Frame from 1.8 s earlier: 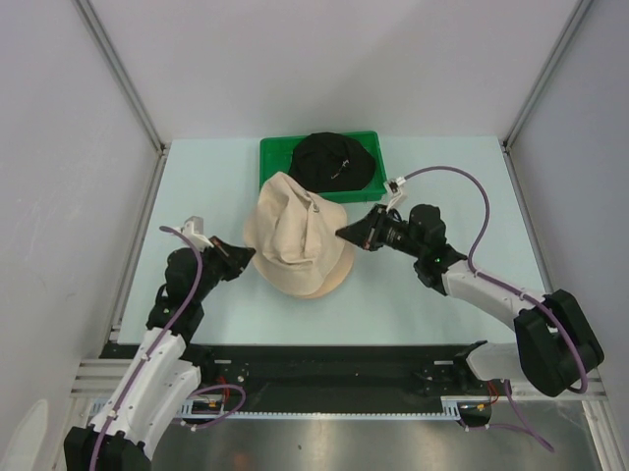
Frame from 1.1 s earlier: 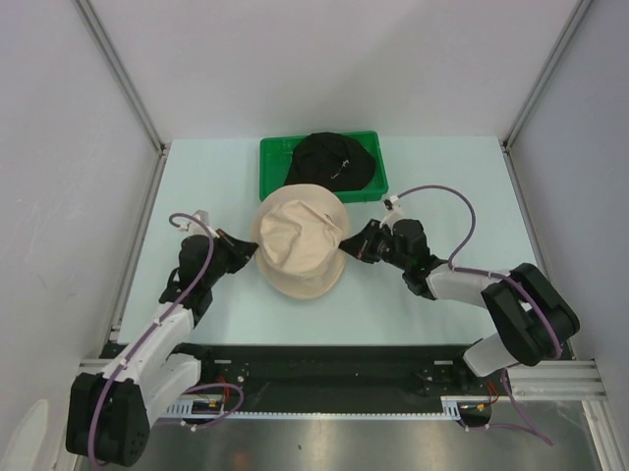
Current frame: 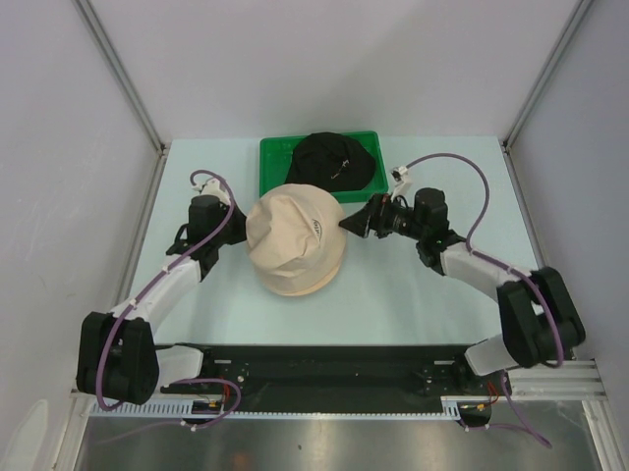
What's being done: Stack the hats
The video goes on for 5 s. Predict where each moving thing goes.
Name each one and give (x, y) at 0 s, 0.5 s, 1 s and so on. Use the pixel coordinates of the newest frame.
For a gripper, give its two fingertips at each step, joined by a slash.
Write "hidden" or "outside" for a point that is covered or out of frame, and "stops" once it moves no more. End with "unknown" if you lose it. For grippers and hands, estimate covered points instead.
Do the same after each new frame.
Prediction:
beige bucket hat: (296, 238) (296, 238) (297, 237) (292, 240) (283, 244) stops
robot's left gripper: (255, 223)/(255, 223) (255, 224)/(255, 224) (256, 223)/(256, 223) (251, 221)/(251, 221) (248, 213)/(248, 213) (199, 230)/(226, 212) (214, 263)/(237, 245) (217, 280)/(237, 260) (234, 283)/(245, 268) (243, 273)/(243, 272) (243, 259)/(243, 259)
robot's right gripper: (340, 222)/(355, 220) (330, 210)/(337, 206) (332, 211)/(332, 211) (327, 222)/(327, 222) (316, 241)/(316, 241) (309, 269)/(314, 268) (330, 259)/(350, 258) (328, 234)/(344, 234) (319, 230)/(329, 230) (323, 233)/(323, 233) (318, 242)/(318, 242)

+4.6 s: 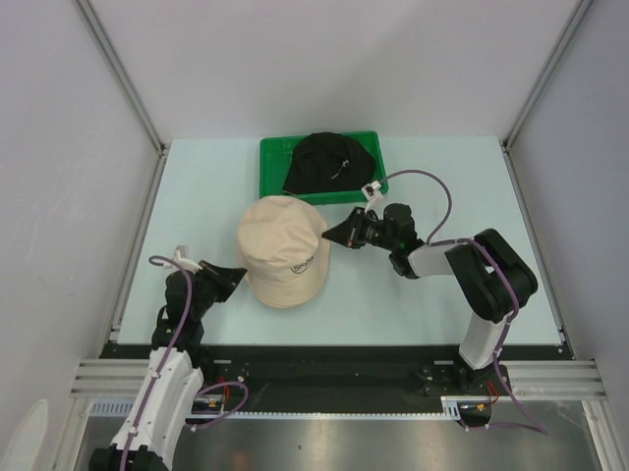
black bucket hat: (330, 163) (330, 163) (330, 163) (330, 163) (330, 163) (327, 164) (311, 178) (295, 191) (297, 218) (303, 232) (302, 232)
robot's left gripper: (243, 270)/(243, 270) (242, 257)/(242, 257) (197, 232)/(219, 212) (174, 223)/(205, 208) (178, 229)/(210, 215) (179, 231)/(211, 218) (174, 223)/(206, 209) (159, 224)/(191, 206) (179, 224)/(209, 210) (215, 224)/(240, 221) (248, 216)/(271, 218)
robot's right gripper: (323, 234)/(323, 234) (318, 244)/(318, 244) (334, 236)/(353, 234) (344, 163)/(368, 162) (349, 161)/(371, 163) (356, 160)/(356, 160) (371, 86)/(371, 86) (342, 142)/(342, 142) (336, 198)/(336, 198) (337, 214)/(337, 214) (334, 213)/(334, 213)

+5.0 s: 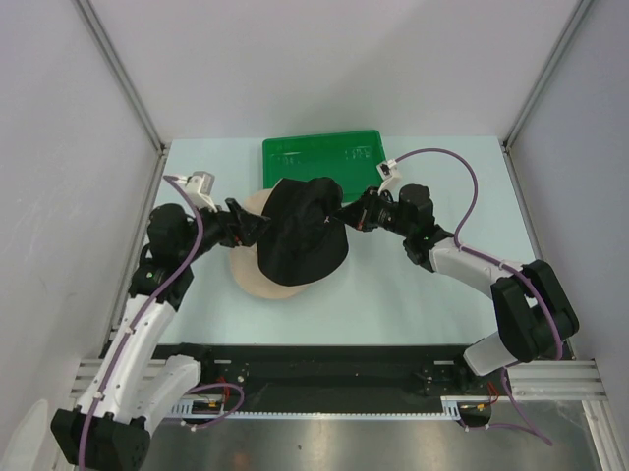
black bucket hat: (302, 232) (302, 232) (302, 232) (297, 231) (283, 231) (278, 233) stops
robot's left gripper: (247, 216)/(270, 218) (256, 204)/(276, 206) (266, 199)/(279, 201) (277, 201)/(277, 201) (234, 193)/(234, 193) (226, 210)/(226, 210) (223, 213)/(223, 213) (222, 214)/(222, 214) (217, 214)/(217, 214) (228, 219)/(228, 219) (229, 218)/(229, 218)
robot's right gripper: (334, 213)/(334, 213) (333, 214)/(333, 214) (333, 215)/(333, 215) (333, 216)/(333, 216) (327, 204)/(327, 204) (321, 217)/(341, 211) (313, 246)/(328, 243) (307, 257)/(307, 257) (308, 248)/(308, 248) (310, 257)/(310, 257) (308, 271)/(309, 271)

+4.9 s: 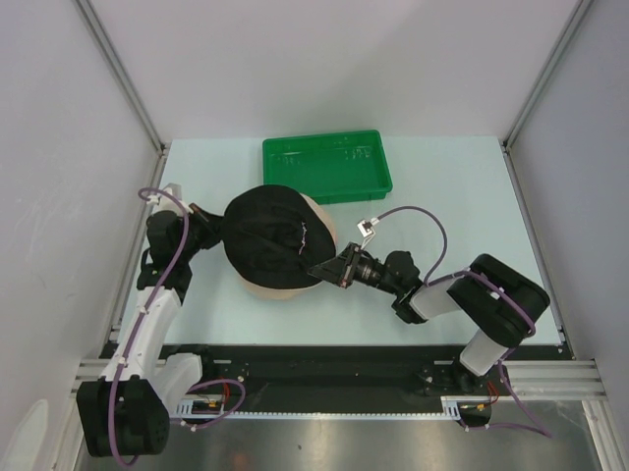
robot's left gripper: (229, 218)/(229, 218) (230, 209)/(230, 209) (239, 205)/(239, 205) (241, 202)/(241, 202) (243, 197)/(243, 197) (244, 196)/(244, 196) (185, 203)/(218, 193) (209, 250)/(230, 235) (228, 255)/(238, 241) (235, 245)/(235, 245) (229, 242)/(229, 242)
robot's right gripper: (308, 270)/(308, 270) (317, 262)/(333, 252) (327, 221)/(342, 210) (315, 210)/(323, 203) (310, 209)/(312, 205) (305, 210)/(305, 210) (310, 205)/(310, 205) stops

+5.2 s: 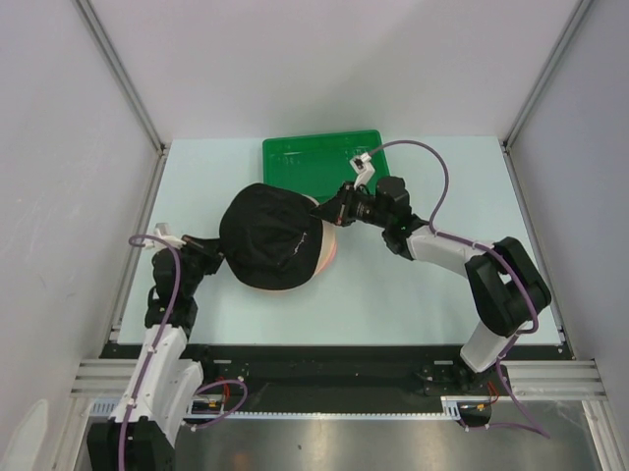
beige bucket hat: (283, 238) (284, 234) (285, 230) (285, 227) (285, 227) (285, 227) (285, 227) (284, 226) (284, 224) stops
black bucket hat: (271, 236) (274, 230) (278, 226) (282, 221) (282, 220) (283, 220) (284, 220) (282, 219) (281, 216) (282, 213) (283, 211)
pink hat: (287, 241) (288, 238) (287, 235) (287, 232) (287, 232) (287, 232) (287, 232) (287, 231) (286, 229) stops
robot's left gripper: (229, 239)/(229, 239) (238, 219)/(238, 219) (227, 222)/(245, 208) (219, 255)/(234, 239) (227, 238)/(237, 229) (233, 234)/(242, 227) (239, 233)/(240, 233) (232, 232)/(232, 232) (229, 236)/(229, 236) (222, 230)/(234, 219) (234, 221)/(238, 218)
robot's right gripper: (313, 211)/(313, 211) (323, 216)/(323, 216) (326, 220)/(326, 220) (326, 223)/(326, 223) (325, 223)/(325, 223) (325, 224)/(325, 224) (325, 225)/(325, 225) (325, 227)/(325, 227) (327, 213)/(327, 213) (325, 206)/(325, 206) (324, 206)/(324, 206)

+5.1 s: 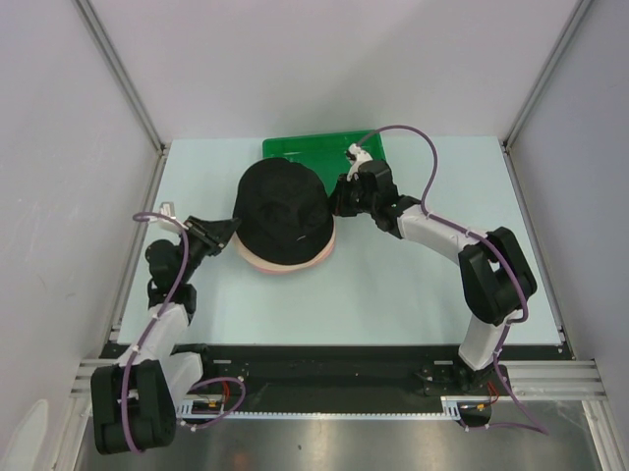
beige bucket hat: (285, 221) (283, 221) (284, 226) (288, 236) (291, 237) (291, 237) (290, 237) (289, 238) (285, 238) (283, 241) (281, 242)
black bucket hat: (283, 211) (280, 213) (281, 220) (284, 229) (283, 229) (283, 229) (284, 230) (285, 232) (284, 232) (282, 234) (280, 235)
pink hat: (286, 226) (285, 226) (286, 232) (289, 244) (291, 245) (291, 245) (291, 245) (290, 246) (287, 247) (285, 249) (283, 251)
robot's left gripper: (235, 221)/(237, 219) (231, 220)/(231, 220) (234, 220)/(234, 220) (246, 217)/(246, 217) (251, 219)/(251, 219) (250, 219)/(250, 219) (250, 220)/(250, 220) (247, 219)/(247, 219) (242, 218)/(242, 218) (240, 218)/(240, 218) (238, 222)/(238, 222)
robot's right gripper: (324, 206)/(324, 206) (325, 208)/(325, 208) (320, 225)/(320, 225) (323, 253)/(332, 251) (349, 215)/(366, 211) (318, 202)/(327, 198) (315, 201)/(316, 201) (323, 205)/(323, 205) (323, 216)/(323, 216) (322, 224)/(322, 224) (318, 227)/(318, 227)

